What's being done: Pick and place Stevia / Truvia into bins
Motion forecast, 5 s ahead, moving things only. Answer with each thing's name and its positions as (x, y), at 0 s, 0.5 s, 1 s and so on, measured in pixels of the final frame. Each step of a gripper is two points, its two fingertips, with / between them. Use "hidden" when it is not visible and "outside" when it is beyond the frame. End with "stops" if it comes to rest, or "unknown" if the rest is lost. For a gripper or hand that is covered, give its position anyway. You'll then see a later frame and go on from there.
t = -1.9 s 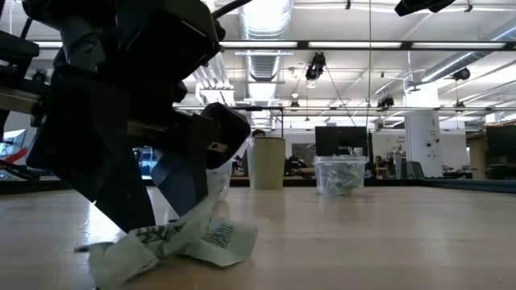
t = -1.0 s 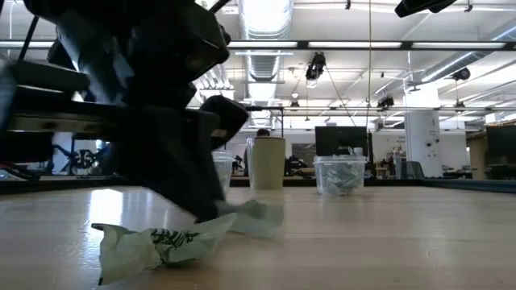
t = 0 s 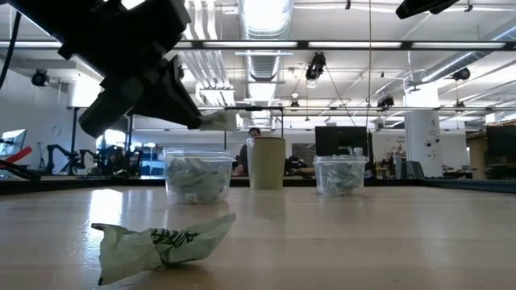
green stevia packet: (217, 121) (211, 146) (210, 151) stops
pale green sweetener packet: hidden hidden hidden hidden hidden hidden hidden hidden (428, 93) (351, 94) (346, 118)
robot's left gripper: (199, 121)/(199, 122) (198, 119)/(194, 132) stops
robot's right gripper: (405, 12)/(400, 16) (405, 15)/(399, 19) outside outside outside outside outside outside (407, 78)/(407, 78) (346, 95)/(346, 95) (344, 118)/(344, 118)

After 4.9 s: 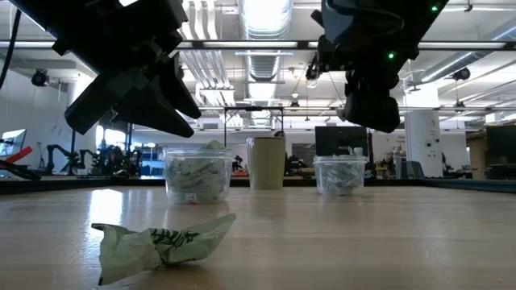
crumpled green stevia packet: (160, 247) (160, 247) (160, 247) (160, 247) (160, 247) (160, 247) (160, 247) (160, 247) (160, 247) (167, 244) (175, 240)
pale green sweetener packet: (347, 115) (343, 131) (340, 145) (343, 148) stops
robot's left gripper: (198, 117)/(192, 133) (175, 112)/(168, 125) (162, 94)/(155, 105) (162, 94)/(154, 105) (159, 98)/(150, 108) (169, 97)/(137, 98) (185, 94)/(116, 93) (189, 164)/(82, 181) (181, 191)/(64, 210) (193, 243)/(88, 277) (200, 255)/(129, 279)
robot's right gripper: (346, 116)/(346, 116) (337, 131)/(337, 131) (338, 144)/(338, 144) (338, 148)/(338, 144) (338, 121)/(337, 115) (369, 85)/(366, 83) (400, 54)/(395, 55) (408, 47)/(402, 50) stops

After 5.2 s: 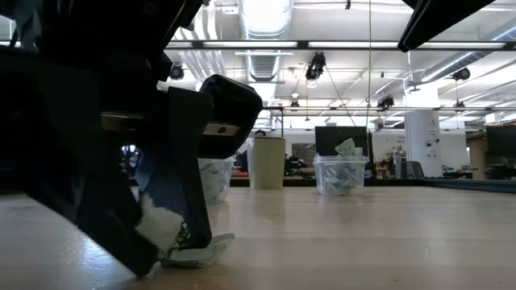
crumpled green stevia packet: (178, 238) (204, 168) (210, 117) (197, 127) (194, 143) (192, 153) stops
robot's left gripper: (195, 253)/(157, 266) (201, 181)/(198, 182) (214, 122)/(214, 122) (200, 128)/(200, 129) (196, 133)/(195, 137) (198, 122)/(194, 137) (185, 75)/(184, 85) outside outside (132, 2)/outside (118, 27)/(115, 22)
robot's right gripper: (406, 48)/(402, 49) (406, 48)/(401, 50) (405, 48)/(401, 50) (405, 48)/(401, 50) (405, 48)/(401, 49) (405, 48)/(401, 49) (386, 36)/(383, 37) outside outside (385, 28)/(382, 31) (390, 52)/(388, 55)

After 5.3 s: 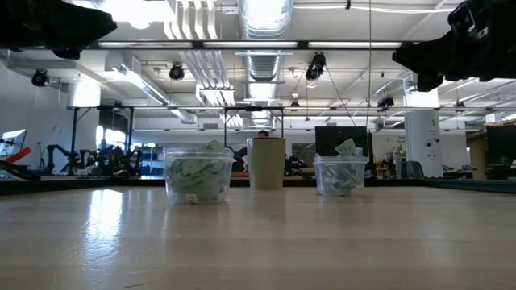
robot's left gripper: (118, 27)/(115, 22) (119, 39)/(115, 35) (110, 16)/(97, 8) (128, 48)/(121, 44) (130, 53)/(125, 50) (129, 49)/(123, 45) (122, 44)/(110, 39) (125, 54)/(115, 49) (126, 71)/(115, 66) (127, 91)/(116, 88) (127, 103)/(116, 101)
robot's right gripper: (394, 55)/(391, 57) (395, 60)/(392, 62) (396, 44)/(393, 46) (395, 55)/(393, 57) (409, 29)/(406, 32) (414, 32)/(410, 34) (413, 33)/(410, 35) (414, 30)/(410, 33) (413, 33)/(409, 35) (410, 46)/(406, 48) (410, 46)/(406, 48)

